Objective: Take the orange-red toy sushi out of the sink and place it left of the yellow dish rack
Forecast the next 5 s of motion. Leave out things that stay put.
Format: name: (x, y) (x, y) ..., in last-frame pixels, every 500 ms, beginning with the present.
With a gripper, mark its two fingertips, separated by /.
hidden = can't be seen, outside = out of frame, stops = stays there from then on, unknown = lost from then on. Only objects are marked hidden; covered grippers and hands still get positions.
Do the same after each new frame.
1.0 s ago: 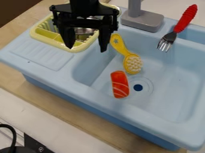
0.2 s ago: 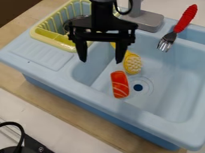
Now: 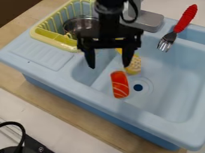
orange-red toy sushi: (120, 84) (120, 84) (123, 84) (125, 81) (121, 71) (87, 48) (37, 50) (21, 44) (21, 40) (25, 40) (26, 40)
black robot gripper: (93, 68)/(126, 67) (106, 83)/(136, 76) (112, 89)/(139, 82) (115, 88)/(137, 83) (109, 78)/(131, 74) (74, 58)/(99, 51) (26, 59)/(51, 54) (11, 51)/(35, 50) (11, 47)/(33, 45) (13, 46)/(39, 41) (7, 43)/(39, 35)

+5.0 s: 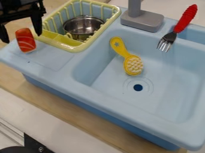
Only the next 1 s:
black robot gripper: (7, 43)/(39, 35) (30, 44)/(63, 39) (53, 45)/(86, 43)

